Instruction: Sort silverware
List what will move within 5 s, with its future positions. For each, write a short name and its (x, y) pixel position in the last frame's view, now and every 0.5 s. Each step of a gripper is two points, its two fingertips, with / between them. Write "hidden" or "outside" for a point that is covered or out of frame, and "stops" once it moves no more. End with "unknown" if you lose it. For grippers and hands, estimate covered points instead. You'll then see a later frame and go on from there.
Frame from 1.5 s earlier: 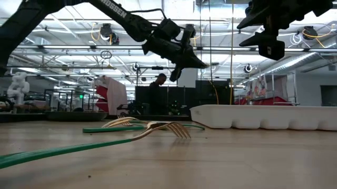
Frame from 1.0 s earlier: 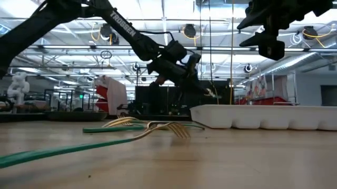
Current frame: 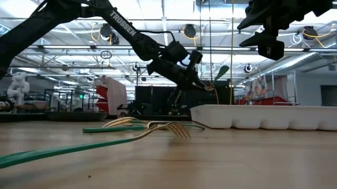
gold spoon with green handle: (216, 79) (213, 85) (210, 91) (209, 95) (210, 99) (211, 103) hidden hidden hidden hidden hidden
robot's left gripper: (209, 91)/(209, 91) (209, 82)/(210, 82) (202, 91)/(202, 91) (207, 87)/(207, 87) (212, 101)/(212, 101) (210, 105)/(210, 105) (210, 109)/(210, 109) (209, 110)/(210, 110) (209, 111)/(211, 109) (207, 112)/(214, 107) (205, 113)/(212, 108)
robot's right gripper: (237, 30)/(239, 45) (236, 33)/(238, 48) (232, 52)/(235, 65) (230, 52)/(234, 65) (227, 47)/(230, 61) stops

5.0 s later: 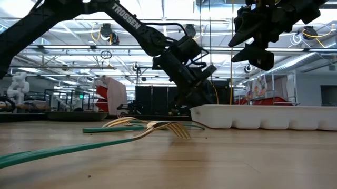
robot's left gripper: (205, 113)/(212, 108) (208, 100)/(214, 95) (174, 68)/(177, 64) (147, 88)/(147, 90) (137, 104)/(135, 104) (137, 115)/(133, 116) (140, 125)/(137, 126) (134, 132)/(134, 132) (135, 121)/(135, 121) (139, 113)/(139, 113) (137, 112)/(138, 112)

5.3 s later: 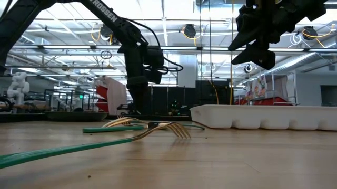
gold knife with green handle: (141, 122) (141, 122) (141, 122) (140, 122) (131, 121) (131, 121) (131, 121) (130, 121) (130, 121) (129, 121) (134, 108)
robot's left gripper: (141, 112)/(141, 112) (139, 119)/(139, 119) (134, 128)/(133, 129) (130, 127)/(130, 128) (127, 115)/(127, 115) (123, 112)/(124, 112) (119, 113)/(122, 113) (118, 116)/(121, 115) (109, 128)/(112, 129) (110, 128)/(110, 128) (113, 117)/(113, 117)

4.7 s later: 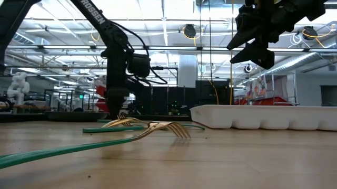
gold knife with green handle: (129, 121) (137, 99) (145, 77) (164, 49) (185, 25) (198, 31) (208, 55) (217, 78) (219, 84) (221, 91) (224, 96)
robot's left gripper: (112, 123)/(112, 123) (115, 112)/(115, 112) (128, 84)/(129, 84) (162, 55)/(163, 53) (183, 24)/(184, 22) (209, 23)/(209, 21) (222, 46)/(222, 44) (217, 79)/(218, 77) (219, 79)/(221, 77) (231, 91)/(233, 89) (225, 98)/(227, 96)
robot's right gripper: (226, 50)/(229, 62) (226, 50)/(229, 62) (222, 46)/(225, 58) (223, 1)/(222, 18) outside outside outside outside outside outside outside

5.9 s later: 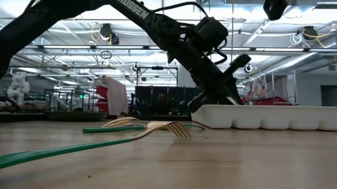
robot's left gripper: (241, 109)/(243, 107) (235, 120)/(237, 118) (231, 122)/(234, 120) (229, 124)/(238, 117) (237, 111)/(246, 103) (211, 49)/(218, 40) (125, 14)/(127, 8) (34, 38)/(26, 34) outside outside outside

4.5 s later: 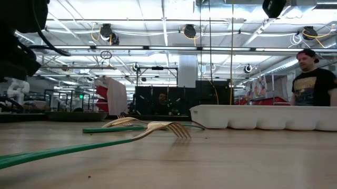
gold utensil with green handle: hidden hidden hidden hidden hidden hidden (9, 99) (52, 86) (123, 64) (155, 60) (178, 61)
robot's left gripper: outside outside outside outside outside outside outside (46, 89)/(47, 89) (130, 66)/(131, 66) (157, 50)/(157, 49) (191, 38)/(191, 38)

